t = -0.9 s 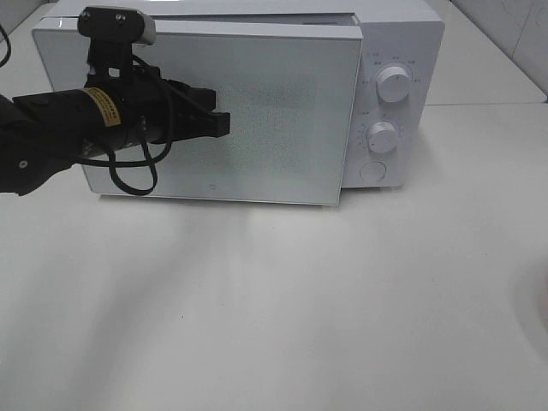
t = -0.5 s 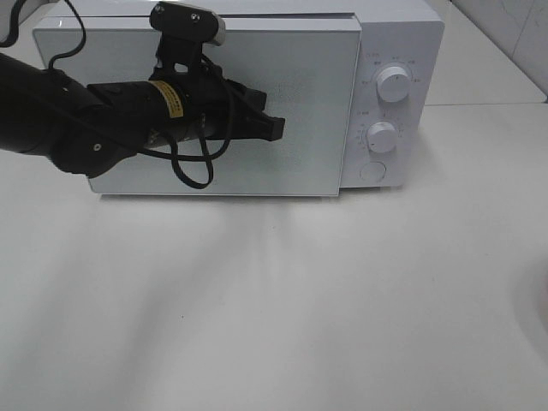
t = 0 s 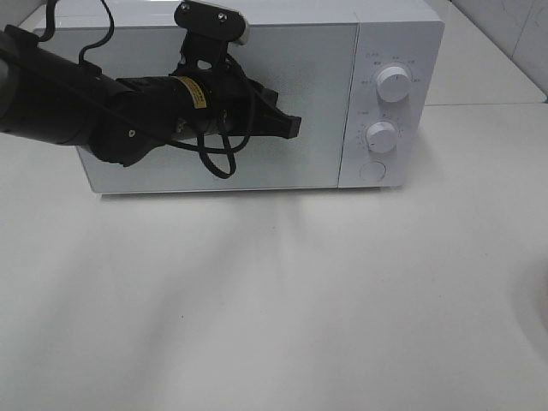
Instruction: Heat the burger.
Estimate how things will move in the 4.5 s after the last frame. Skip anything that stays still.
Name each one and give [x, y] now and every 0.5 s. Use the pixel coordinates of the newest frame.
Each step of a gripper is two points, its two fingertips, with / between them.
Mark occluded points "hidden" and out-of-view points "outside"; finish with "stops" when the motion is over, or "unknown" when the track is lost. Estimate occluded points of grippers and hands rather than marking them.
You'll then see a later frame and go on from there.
black robot gripper: [299, 128]/[277, 100] [327, 142]/[297, 111] [288, 210]/[260, 214] [212, 274]/[180, 254] [54, 265]/[31, 253] outside outside outside outside outside

